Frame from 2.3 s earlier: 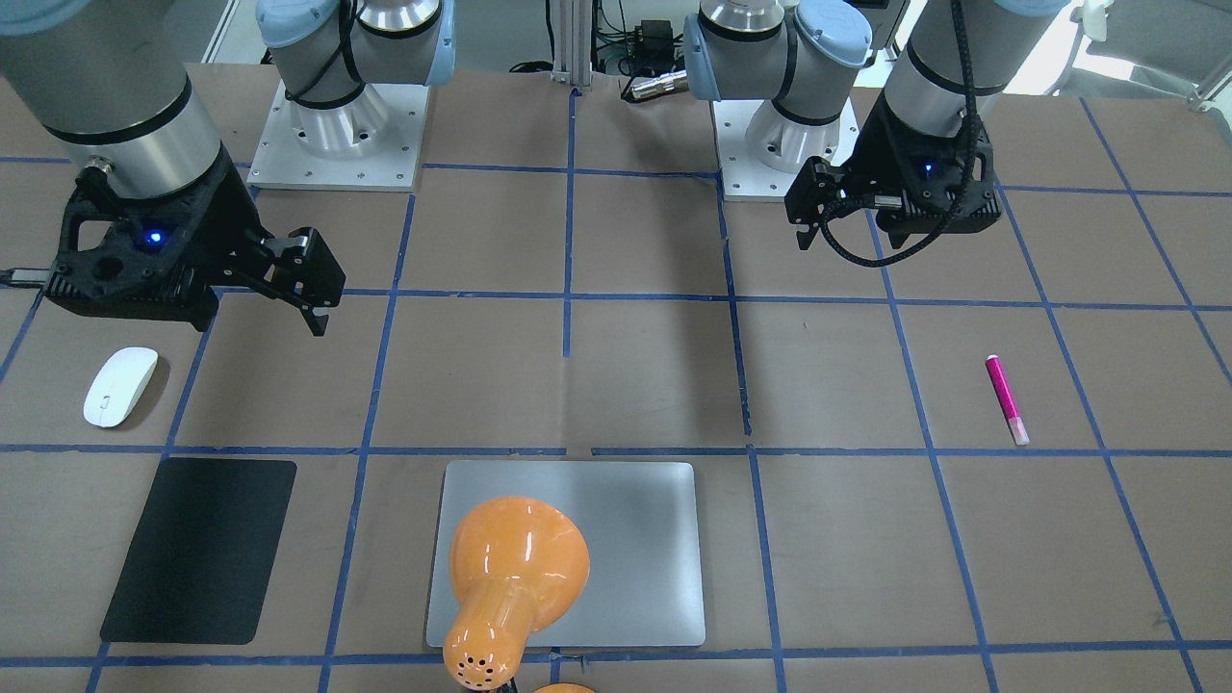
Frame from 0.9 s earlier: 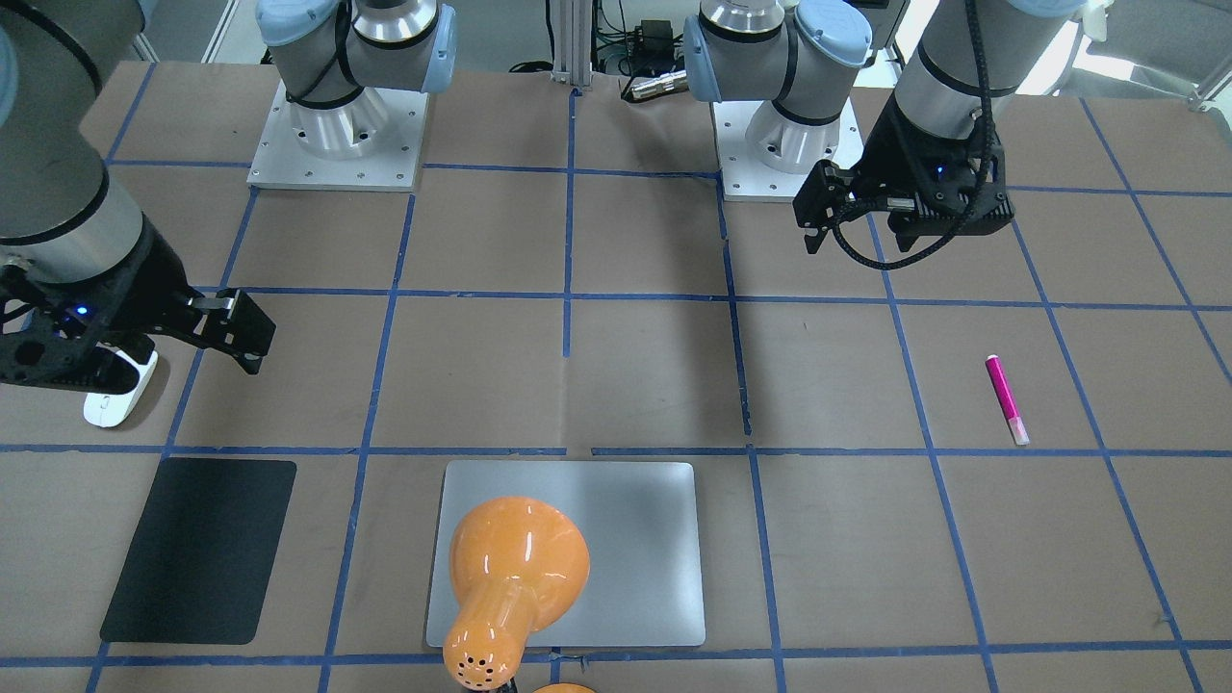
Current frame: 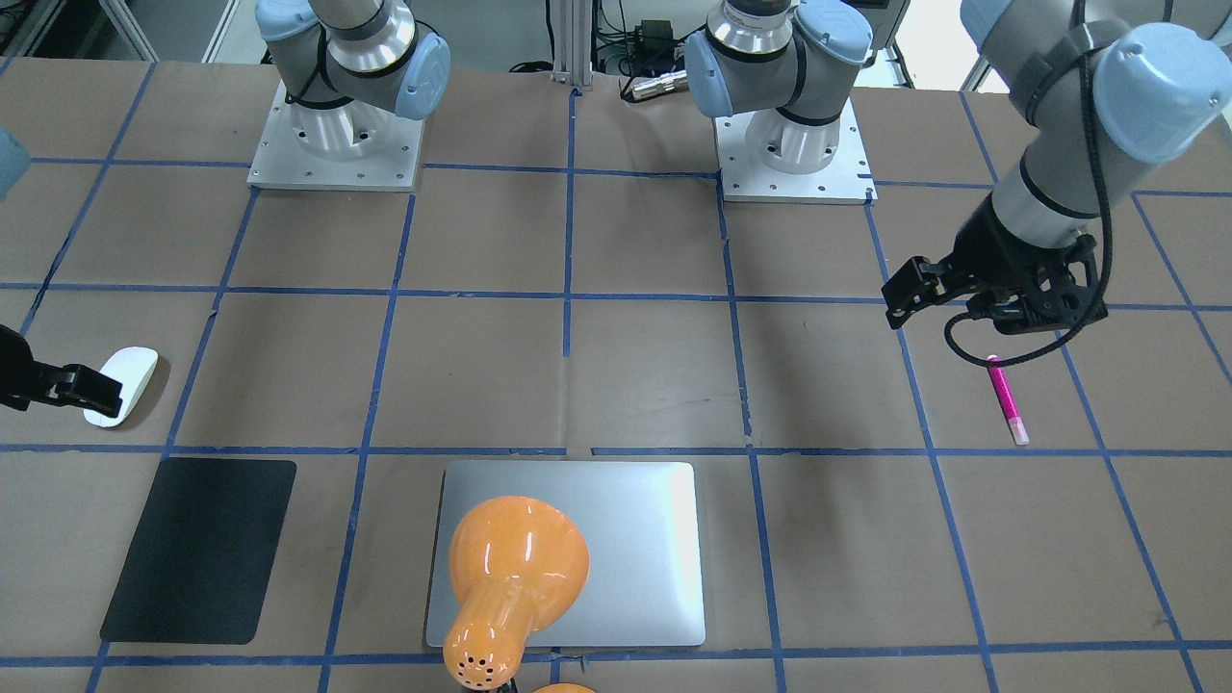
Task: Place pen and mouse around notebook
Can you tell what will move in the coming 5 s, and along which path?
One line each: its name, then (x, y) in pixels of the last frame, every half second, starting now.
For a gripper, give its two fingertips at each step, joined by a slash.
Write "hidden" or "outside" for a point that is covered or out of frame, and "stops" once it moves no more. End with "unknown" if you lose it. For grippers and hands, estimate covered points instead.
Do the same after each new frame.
white computer mouse: (121, 387) (121, 387) (121, 387) (121, 387) (121, 387) (108, 398) (78, 424) (98, 461) (137, 502) (177, 543) (183, 549)
pink pen: (1007, 398) (1007, 398) (1007, 398) (1007, 398) (1007, 398) (1007, 398) (1007, 398) (1013, 404) (1021, 411) (1029, 419) (928, 421)
robot's left gripper: (968, 313)/(895, 322) (1051, 342)/(985, 348) (1082, 376)/(1019, 376) (1061, 396)/(1001, 395) (1047, 401)/(990, 400) (1044, 406)/(989, 405) (1032, 410)/(995, 409) (1029, 411)/(998, 411) (1019, 412)/(1009, 412) (1040, 425)/(1029, 427) (975, 456)/(965, 460)
robot's right gripper: (113, 410)/(29, 402) (126, 404)/(52, 395) (134, 394)/(63, 385) (128, 386)/(57, 375) (143, 395)/(76, 385) (148, 396)/(87, 387) (106, 420)/(58, 414) (154, 524)/(101, 519) (197, 554)/(148, 548) (211, 546)/(131, 537) (278, 422)/(183, 423)

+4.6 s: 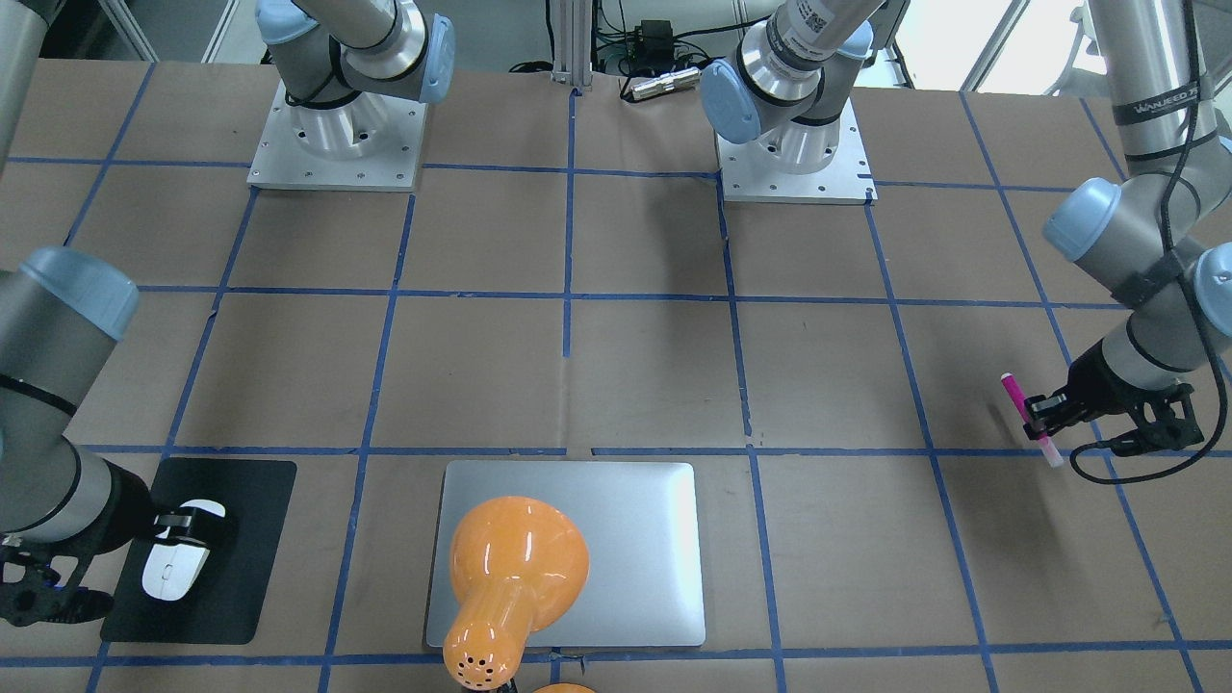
pink pen: (1030, 420) (911, 421) (791, 422) (683, 422) (641, 410) (600, 399) (568, 391) stops
robot's left gripper: (1037, 431)/(1026, 433) (958, 457)/(948, 462) (806, 453)/(797, 460) (693, 427)/(685, 436) (624, 401)/(619, 412) (594, 393)/(590, 404) (584, 391)/(581, 401) (582, 390)/(579, 401) (584, 379)/(577, 412) (606, 369)/(578, 425) (670, 379)/(622, 423)
robot's right gripper: (216, 538)/(133, 531) (286, 396)/(190, 397) (318, 316)/(227, 313) (311, 319)/(213, 317) (322, 339)/(223, 340) (323, 343)/(224, 345) (323, 344)/(223, 346) (316, 345)/(216, 347) stops

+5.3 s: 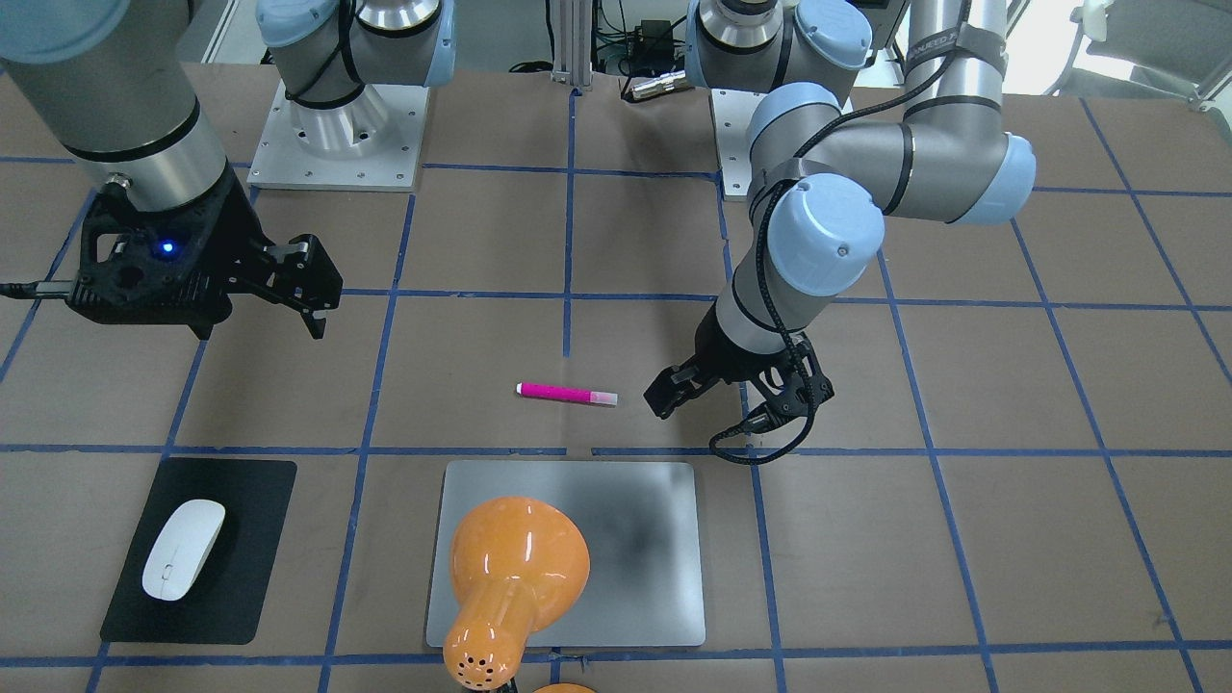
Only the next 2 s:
robot's left gripper: (720, 379)/(661, 410) (801, 363)/(727, 371) (883, 317)/(800, 313) (900, 273)/(814, 268) (897, 264)/(812, 260)
robot's right gripper: (317, 331)/(214, 332) (313, 318)/(209, 318) (305, 323)/(199, 321) (310, 313)/(206, 312) (326, 298)/(225, 299)

